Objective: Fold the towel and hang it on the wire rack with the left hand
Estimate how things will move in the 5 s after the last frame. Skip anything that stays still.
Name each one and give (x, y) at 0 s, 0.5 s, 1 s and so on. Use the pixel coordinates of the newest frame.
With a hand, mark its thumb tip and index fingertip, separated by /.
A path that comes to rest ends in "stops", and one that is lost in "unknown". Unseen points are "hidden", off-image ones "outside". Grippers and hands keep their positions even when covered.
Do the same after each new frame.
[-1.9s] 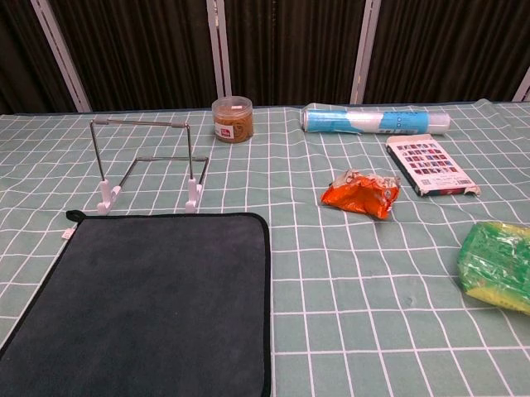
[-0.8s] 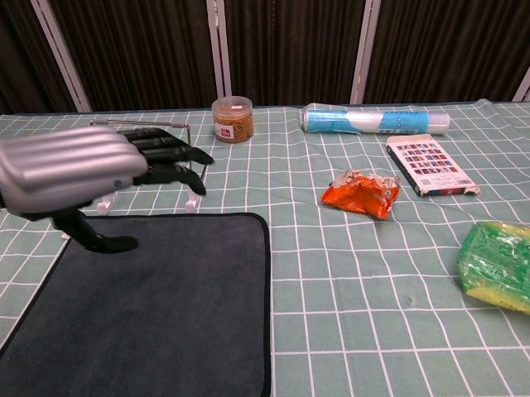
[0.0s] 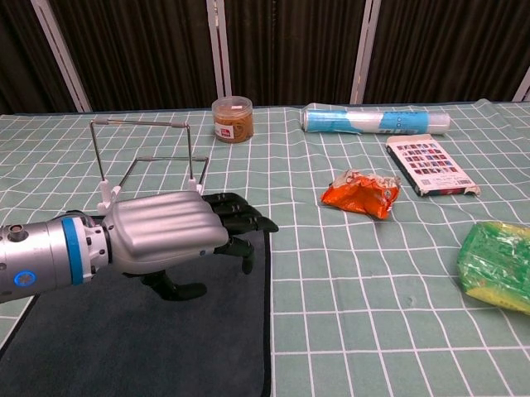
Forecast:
grey and blue towel: (149, 308) (149, 308) (149, 308) (148, 308) (148, 308) (147, 308) (141, 307) (123, 306) (103, 307) (94, 307) (87, 306)
left robot hand: (205, 289)/(247, 272) (239, 299)/(277, 283) (244, 302)/(275, 291) (243, 298)/(263, 290) (246, 298)/(263, 293) (245, 299)/(257, 295) (228, 293)/(237, 291) (165, 285)/(174, 280) (98, 291)/(109, 287) (63, 291)/(75, 286) (40, 293)/(51, 289)

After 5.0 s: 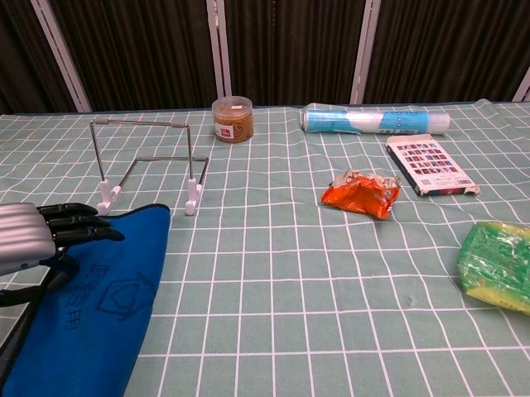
left robot hand: (38, 293)/(50, 289) (30, 289)/(40, 285) (24, 288)/(35, 282) (9, 272)/(26, 250) (31, 230)/(86, 159) (99, 229)/(146, 168) (115, 223)/(144, 190) (120, 225)/(139, 205) (124, 228)/(137, 210) stops

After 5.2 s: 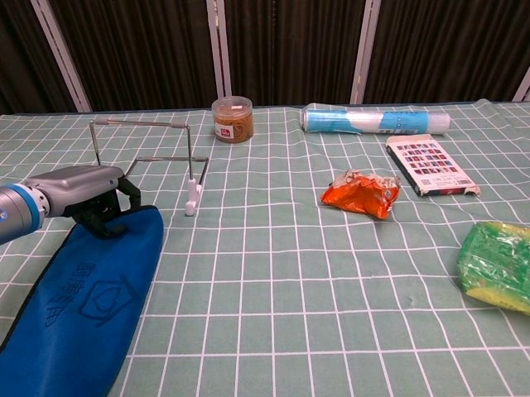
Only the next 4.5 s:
grey and blue towel: (84, 304) (85, 299) (90, 234) (94, 147) (111, 117) (135, 110) (138, 111) (138, 120) (140, 140) (139, 151)
left robot hand: (126, 227)/(133, 212) (118, 213)/(126, 198) (82, 136)/(92, 118) (58, 56)/(69, 39) (80, 26)/(88, 10) (114, 19)/(119, 3) (120, 22)/(127, 6) (127, 38)/(137, 20) (150, 75)/(161, 55) (157, 103)/(171, 84)

